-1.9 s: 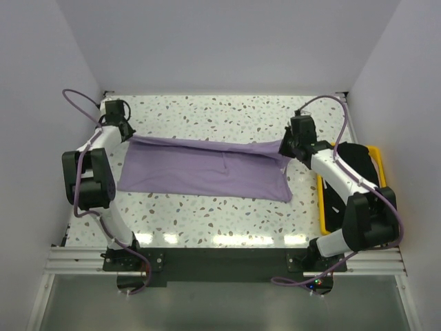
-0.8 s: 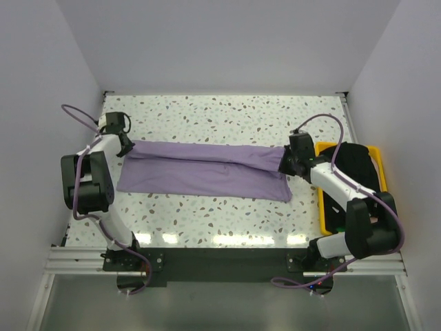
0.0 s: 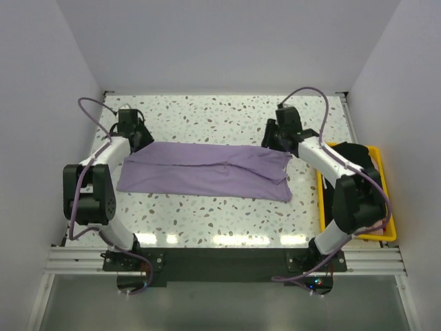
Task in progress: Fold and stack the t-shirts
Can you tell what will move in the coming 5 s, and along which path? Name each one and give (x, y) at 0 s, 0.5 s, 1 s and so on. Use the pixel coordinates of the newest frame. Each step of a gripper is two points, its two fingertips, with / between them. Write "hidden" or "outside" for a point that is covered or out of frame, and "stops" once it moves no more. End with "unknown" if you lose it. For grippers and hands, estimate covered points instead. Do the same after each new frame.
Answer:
robot's left gripper: (143, 144)/(151, 140) (158, 147)/(165, 143) (160, 152)/(167, 149) (161, 155)/(168, 152) (162, 155)/(169, 152) (165, 155)/(172, 152) (201, 170)/(209, 169) (230, 175)/(239, 177) (233, 179)/(239, 181) (233, 178)/(233, 178) (232, 180)/(232, 180)
robot's right gripper: (262, 144)/(271, 146) (246, 154)/(255, 154) (248, 159)/(248, 159) (243, 161)/(243, 161) (234, 181)/(234, 181) (230, 179)/(240, 178) (264, 165)/(275, 166) (268, 171)/(278, 171) (271, 173)/(272, 173) (273, 176)/(273, 176) (276, 187)/(276, 187)

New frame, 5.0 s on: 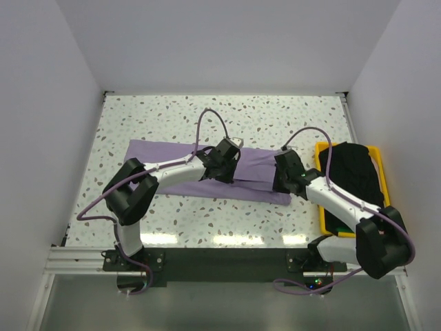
purple t-shirt: (205, 172) (205, 172) (205, 172) (205, 172) (205, 171) (204, 167) (205, 162) (206, 163) (206, 163) (217, 164) (236, 174)
robot's left gripper: (232, 180)/(232, 180) (228, 179)/(233, 181) (243, 170)/(246, 171) (236, 186)/(238, 187) (228, 179)/(231, 180) (189, 181)/(193, 181) (194, 183)/(198, 183) (186, 170)/(192, 169) (171, 184)/(175, 184) (193, 187)/(196, 187) (240, 203)/(243, 203)
robot's right gripper: (276, 187)/(276, 187) (273, 190)/(278, 191) (267, 179)/(272, 180) (266, 186)/(271, 187) (266, 185)/(271, 186) (262, 171)/(267, 172) (261, 147)/(266, 148) (259, 136)/(266, 137) (258, 143)/(273, 145) (254, 137)/(268, 138) (248, 123)/(264, 122)

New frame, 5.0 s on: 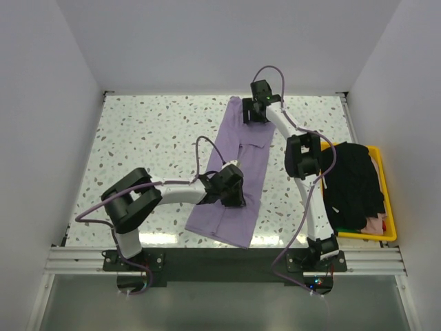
purple t-shirt: (237, 175) (238, 174) (238, 173) (238, 170) (236, 162) (236, 161) (236, 161) (236, 161) (236, 161) (235, 168) (235, 157)
robot's left gripper: (242, 205)/(245, 204) (243, 199)/(250, 198) (210, 172)/(218, 171) (203, 174)/(212, 173) (199, 181)/(208, 179) (196, 201)/(204, 200) (199, 218)/(206, 218) (202, 220)/(208, 220) (205, 224)/(206, 224) (204, 233)/(204, 233) (214, 197)/(214, 197)
robot's right gripper: (247, 122)/(263, 121) (241, 117)/(259, 115) (233, 118)/(251, 117) (228, 131)/(246, 128) (224, 126)/(243, 122) (245, 137)/(262, 139) (261, 206)/(271, 208) (262, 221)/(270, 223) (264, 226)/(265, 227) (265, 229)/(265, 229) (262, 204)/(262, 204)

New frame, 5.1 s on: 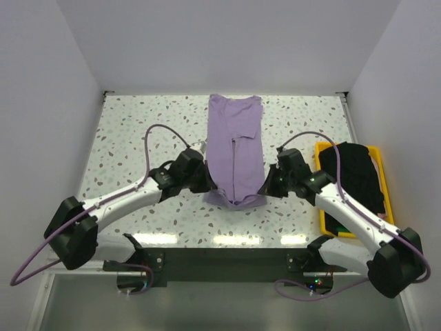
purple t-shirt: (235, 154) (235, 148) (235, 143) (235, 141) (235, 141) (235, 141) (236, 140) (236, 140) (236, 140) (234, 149) (237, 165)
robot's left gripper: (215, 187)/(215, 187) (216, 159)/(216, 159) (213, 147)/(213, 147) (210, 143)/(210, 143) (203, 138)/(211, 135) (220, 144)/(220, 144) (212, 145)/(212, 145) (211, 143)/(214, 142) (217, 174)/(219, 174) (212, 185)/(212, 185) (201, 201)/(202, 200)
robot's right gripper: (260, 192)/(260, 192) (257, 158)/(257, 158) (257, 143)/(257, 143) (259, 142)/(259, 142) (258, 136)/(267, 141) (241, 144)/(248, 145) (255, 139)/(260, 142) (254, 145)/(261, 147) (252, 170)/(258, 171) (249, 181)/(255, 182) (251, 201)/(258, 201)

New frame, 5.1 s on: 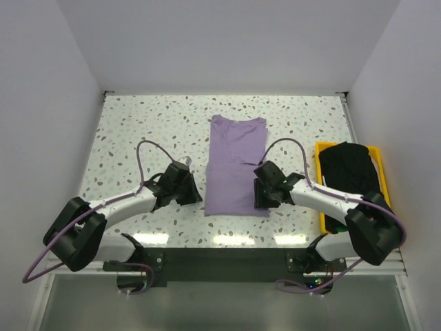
purple t-shirt: (237, 168) (238, 168) (238, 168) (238, 168) (238, 168) (236, 173) (234, 182) (235, 172) (235, 164) (234, 156) (232, 152)
robot's left gripper: (199, 200)/(201, 199) (197, 210)/(206, 208) (200, 212)/(207, 210) (205, 214)/(210, 213) (207, 213)/(210, 212) (202, 215)/(202, 215) (199, 226)/(199, 226) (209, 189)/(209, 189) (212, 155)/(212, 155) (209, 134)/(209, 134) (203, 124)/(209, 121)
robot's right gripper: (255, 206)/(263, 206) (263, 216)/(272, 217) (263, 214)/(273, 217) (265, 215)/(274, 218) (264, 213)/(270, 215) (261, 218)/(261, 218) (266, 228)/(266, 228) (265, 201)/(265, 201) (268, 161)/(268, 161) (257, 133)/(257, 133) (259, 126)/(267, 130)

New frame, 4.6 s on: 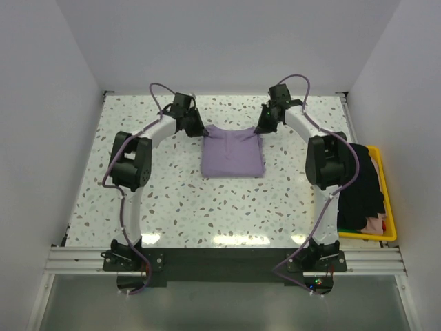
purple t-shirt: (232, 152) (232, 152) (233, 152) (235, 150) (235, 150) (235, 150) (235, 150) (235, 150) (214, 143) (184, 133) (158, 124)
robot's left gripper: (207, 133)/(208, 133) (204, 123)/(207, 122) (216, 130)/(216, 130) (213, 131)/(213, 131) (198, 118)/(211, 114) (195, 132)/(208, 129) (201, 144)/(214, 143) (204, 148)/(215, 146) (210, 144)/(210, 144) (163, 131)/(163, 131) (133, 119)/(133, 119)
robot's right gripper: (257, 132)/(257, 132) (261, 127)/(269, 130) (244, 134)/(247, 135) (255, 130)/(261, 132) (261, 124)/(269, 128) (258, 142)/(266, 144) (262, 154)/(265, 154) (262, 154)/(266, 155) (262, 142)/(270, 144) (263, 156)/(272, 158) (259, 166)/(267, 167)

